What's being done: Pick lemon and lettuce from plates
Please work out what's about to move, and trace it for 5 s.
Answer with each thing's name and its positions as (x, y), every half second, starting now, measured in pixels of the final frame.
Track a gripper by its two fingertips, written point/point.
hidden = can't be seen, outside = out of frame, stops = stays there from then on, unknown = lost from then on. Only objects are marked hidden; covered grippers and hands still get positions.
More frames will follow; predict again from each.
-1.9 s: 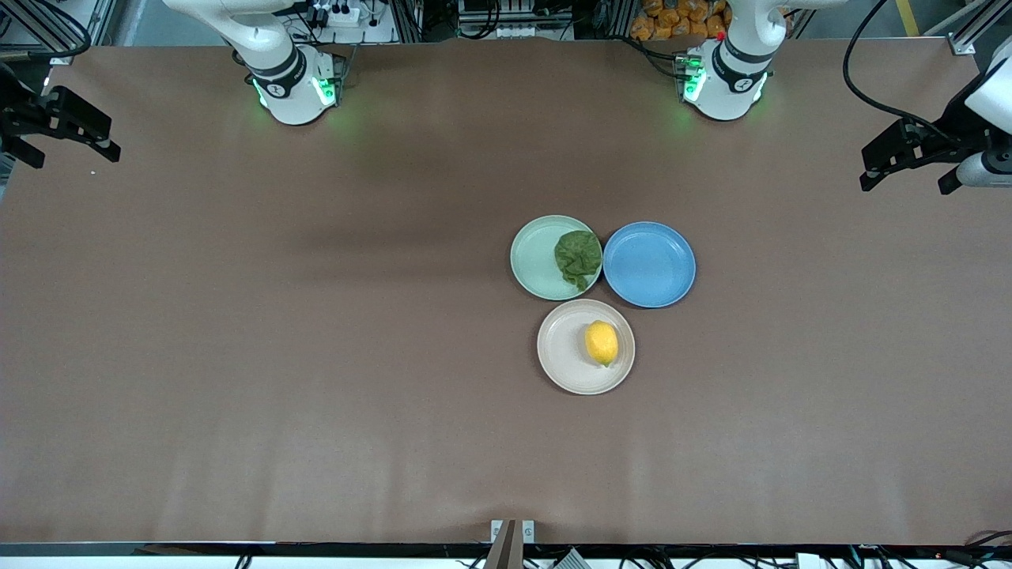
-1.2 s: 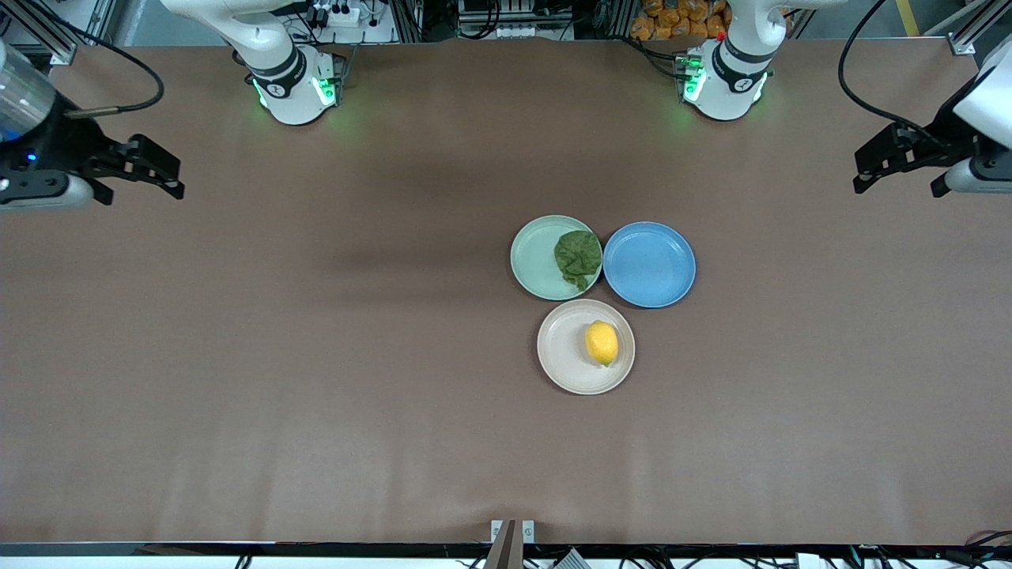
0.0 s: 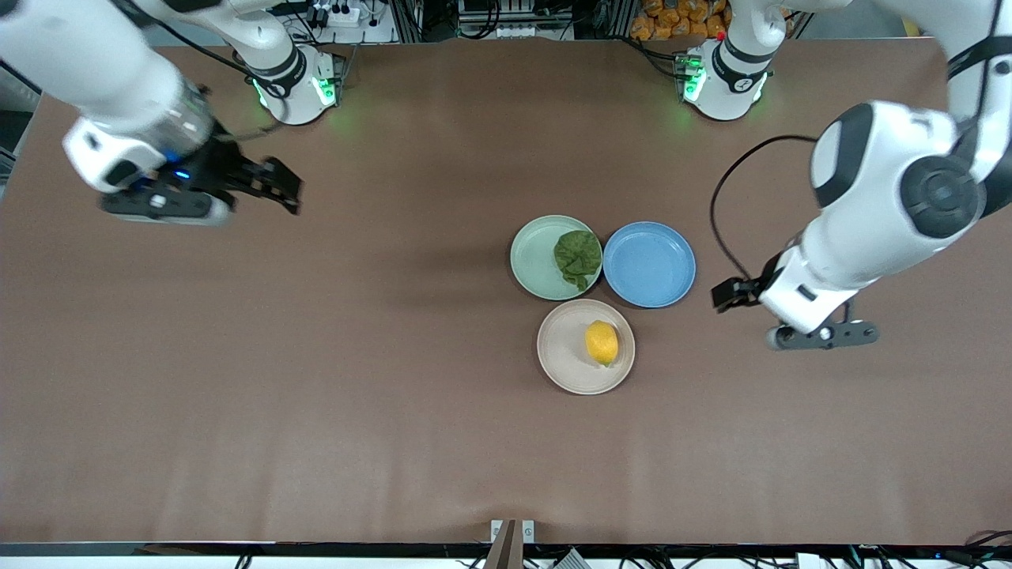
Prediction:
green lettuce leaf: (579, 258) (579, 258) (579, 258) (579, 258) (579, 258) (579, 258) (577, 261) (567, 270) (499, 267) (395, 269) (253, 278)
yellow lemon: (601, 343) (601, 343) hidden hidden hidden hidden hidden hidden hidden (645, 348) (690, 344)
robot's left gripper: (721, 307)/(776, 304) (663, 343)/(712, 337) (607, 353)/(652, 349) (587, 356)/(630, 352) (573, 354)/(615, 350) (574, 354)/(615, 350) (573, 349)/(614, 346) (576, 347)/(612, 343) (582, 354)/(610, 347) (632, 361)/(662, 351) (674, 350)/(705, 342)
robot's right gripper: (233, 205)/(293, 208) (414, 231)/(461, 242) (501, 233)/(545, 240) (535, 239)/(577, 244) (556, 239)/(597, 243) (561, 261)/(591, 264) (572, 269)/(576, 269) (563, 280)/(563, 280) (518, 274)/(519, 274) (399, 266)/(399, 266) (240, 280)/(241, 280)

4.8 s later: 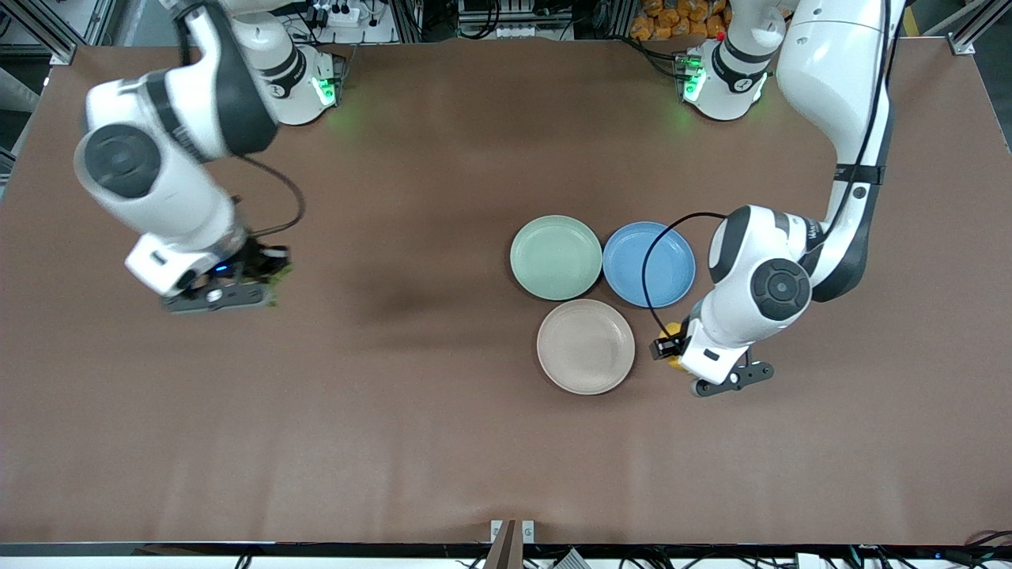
green lettuce leaf: (264, 278) (231, 277) (246, 293) (260, 297) (268, 296) (271, 300) stops
yellow lemon: (677, 345) (718, 341) (760, 344) stops
robot's left gripper: (662, 354)/(692, 345) (698, 348)/(729, 341) (741, 349)/(772, 345) (758, 353)/(788, 351) (748, 352)/(786, 351) (758, 350)/(801, 348) (772, 310)/(817, 307) (778, 267)/(824, 263) (798, 274)/(848, 271) (852, 248)/(914, 244) (883, 210)/(951, 206)
robot's right gripper: (263, 277)/(264, 277) (224, 290)/(224, 290) (237, 301)/(238, 301) (252, 307)/(252, 307) (258, 298)/(259, 298) (232, 314)/(254, 315) (173, 299)/(220, 301) (112, 243)/(168, 243) (56, 201)/(121, 196) (38, 188)/(106, 184) (36, 180)/(104, 176)

